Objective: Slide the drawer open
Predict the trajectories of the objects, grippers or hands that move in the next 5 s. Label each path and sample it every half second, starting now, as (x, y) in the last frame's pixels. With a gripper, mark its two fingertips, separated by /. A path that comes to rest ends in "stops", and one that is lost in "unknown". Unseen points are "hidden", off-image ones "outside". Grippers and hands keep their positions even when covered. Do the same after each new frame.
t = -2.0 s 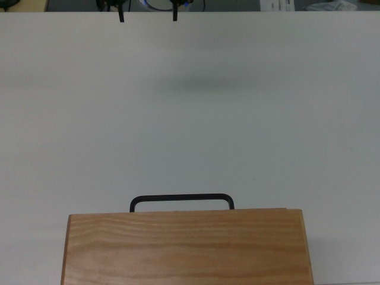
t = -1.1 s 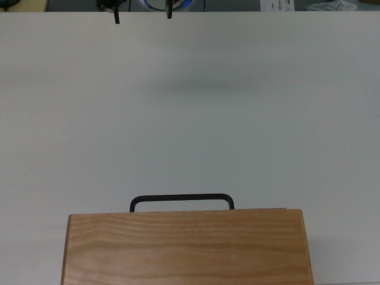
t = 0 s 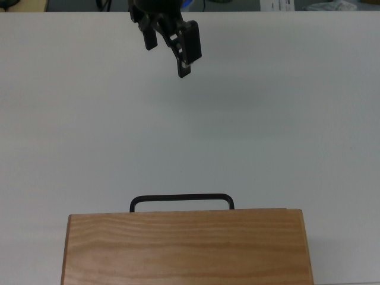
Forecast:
wooden drawer with black handle: (188, 281) (188, 281) (188, 281) (188, 281) (188, 281) (188, 281) (188, 279) (187, 272) (187, 257) (188, 224) (190, 189)
gripper: (153, 49)/(183, 74) (154, 83)/(178, 106) (141, 113)/(150, 138) (167, 127)/(171, 153) (164, 155)/(168, 181) (162, 182)/(165, 204) (171, 195)/(174, 211) (173, 200)/(174, 205) (173, 185)/(173, 188) (173, 152)/(174, 155) (179, 116)/(180, 118)

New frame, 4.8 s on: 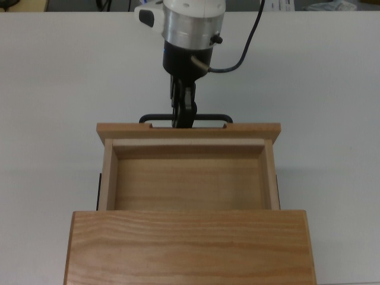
wooden drawer with black handle: (189, 199) (191, 169) (192, 152) (192, 146) stops
gripper: (178, 126)/(178, 129) (182, 100)/(182, 102) (183, 85)/(183, 88) (182, 76)/(183, 79) (182, 45)/(189, 62) (179, 31)/(205, 54) (167, 18)/(212, 28) (158, 15)/(203, 14) (156, 14)/(201, 12) (153, 15)/(198, 12) (150, 14)/(196, 12)

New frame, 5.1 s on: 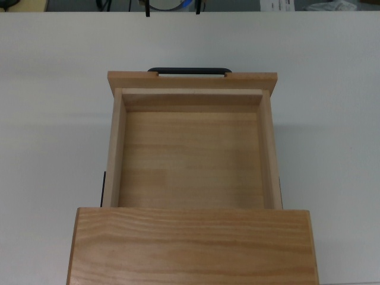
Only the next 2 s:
gripper: (150, 14)/(195, 12) (150, 14)/(195, 12) (150, 13)/(195, 11) (148, 12)/(193, 10) (146, 8)/(192, 6)

